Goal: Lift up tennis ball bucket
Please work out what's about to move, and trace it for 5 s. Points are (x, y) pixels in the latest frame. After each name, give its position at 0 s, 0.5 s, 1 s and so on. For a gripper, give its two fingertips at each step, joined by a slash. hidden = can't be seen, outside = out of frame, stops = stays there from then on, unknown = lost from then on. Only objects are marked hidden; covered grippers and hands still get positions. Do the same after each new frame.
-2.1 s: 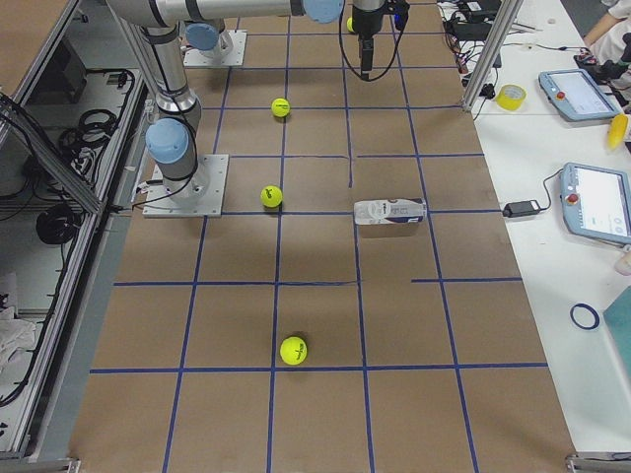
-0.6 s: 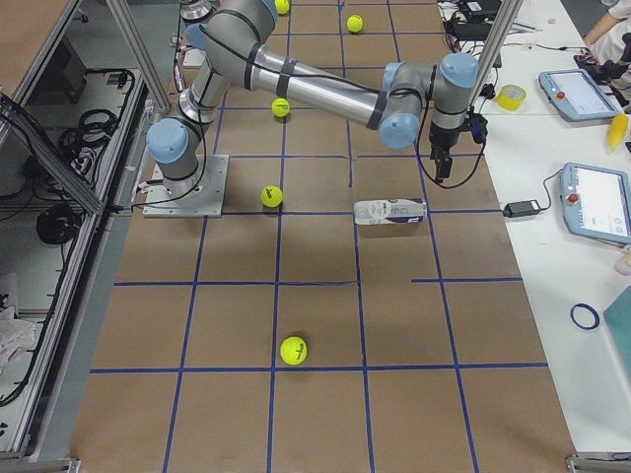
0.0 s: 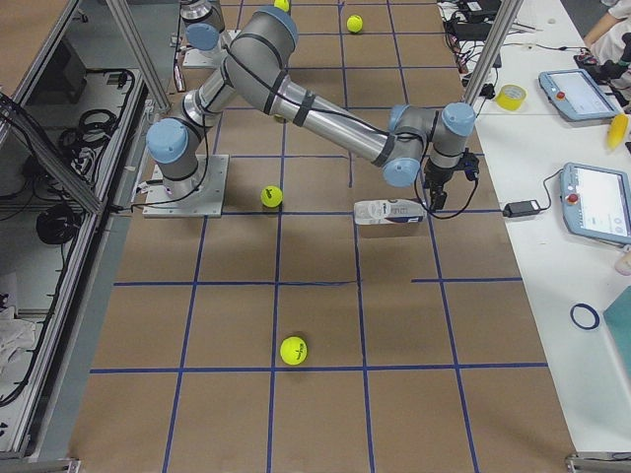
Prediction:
clear tennis ball can: (389, 212) (390, 211) (390, 211) (385, 186) (374, 137) (363, 89) (360, 89) (357, 89) (354, 89) stops
robot's right gripper: (427, 188)/(431, 211) (419, 202)/(422, 225) (416, 203)/(419, 224) (417, 183)/(425, 201) (393, 114)/(408, 127) (366, 68)/(385, 73) (347, 58)/(366, 57) (345, 67)/(363, 64) (343, 73)/(360, 70) (341, 67)/(363, 64) (354, 56)/(378, 58)

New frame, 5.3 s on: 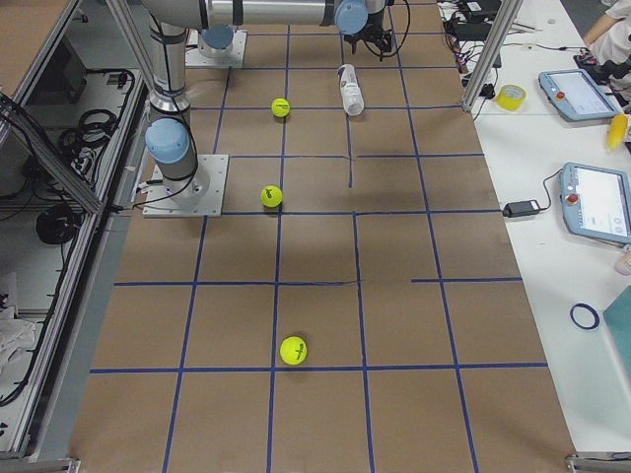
clear tennis ball can: (350, 90) (350, 90) (350, 90) (350, 90) (350, 90) (351, 90) (365, 72) (380, 52) (386, 46) (384, 53) (382, 60)
robot's left gripper: outside (357, 11)/(362, 12) (357, 41)/(363, 40) (349, 62)/(355, 62) (345, 72)/(351, 71) (343, 77)/(348, 76) (364, 61)/(366, 61) (392, 30)/(393, 30) (389, 35)/(389, 36) (385, 49)/(384, 49) (382, 52)/(381, 53)
robot's right gripper: (356, 53)/(381, 59) (342, 45)/(362, 60) (348, 41)/(355, 61) (352, 43)/(354, 64) (353, 44)/(353, 65) (353, 43)/(349, 64) (352, 45)/(347, 66) (349, 49)/(346, 68) stops

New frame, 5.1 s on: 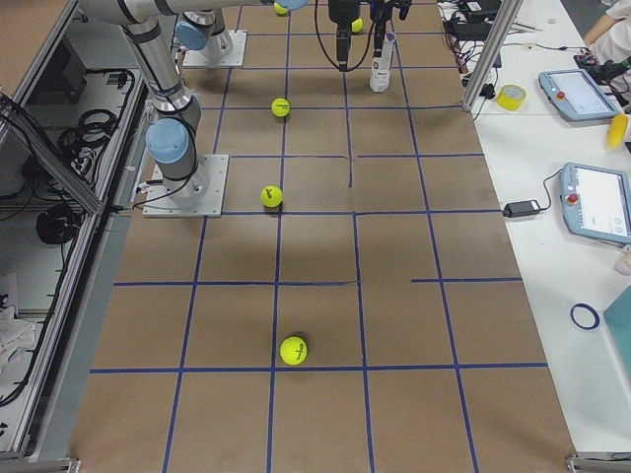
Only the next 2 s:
robot's left gripper: (381, 50)/(380, 54) (381, 24)/(379, 37) outside outside outside

